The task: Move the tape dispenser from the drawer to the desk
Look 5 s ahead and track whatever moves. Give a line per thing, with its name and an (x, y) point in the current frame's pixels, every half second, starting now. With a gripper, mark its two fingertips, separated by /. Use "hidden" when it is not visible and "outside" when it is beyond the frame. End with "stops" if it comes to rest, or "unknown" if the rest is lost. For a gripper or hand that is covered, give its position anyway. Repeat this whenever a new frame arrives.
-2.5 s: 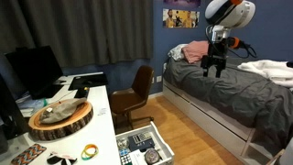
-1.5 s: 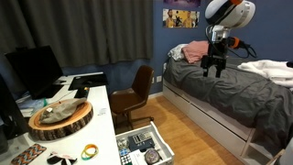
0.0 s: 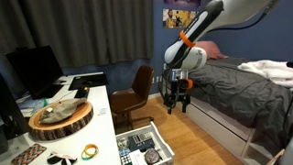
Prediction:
gripper: (184, 112)/(171, 114) (182, 115)/(169, 117) (183, 115)/(169, 117) (175, 122)/(160, 122) (168, 134)/(154, 132) (166, 144)/(152, 143) (165, 144)/(151, 143) (163, 146)/(150, 147) (161, 148)/(148, 150) (160, 151)/(147, 154) (158, 153)/(147, 155)

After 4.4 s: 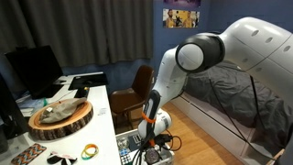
clear tape dispenser: (152, 155) (152, 155) (152, 155) (152, 155) (150, 151) (143, 140) (131, 131) (127, 129) (120, 127) (107, 119) (104, 123)
gripper: (160, 150)/(147, 153) (158, 153)/(147, 155) (156, 153)/(147, 155) (155, 153)/(147, 155) (154, 150)/(146, 151) (151, 139)/(142, 137) (134, 131)/(125, 127) (134, 131)/(125, 127) (126, 130)/(117, 125) (113, 122)/(105, 115) (108, 122)/(103, 115)

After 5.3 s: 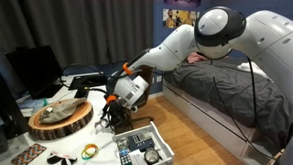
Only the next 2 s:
gripper: (107, 127)/(102, 119) (105, 130)/(100, 121) (106, 127)/(97, 117) (122, 120)/(108, 114) (146, 110)/(130, 110)

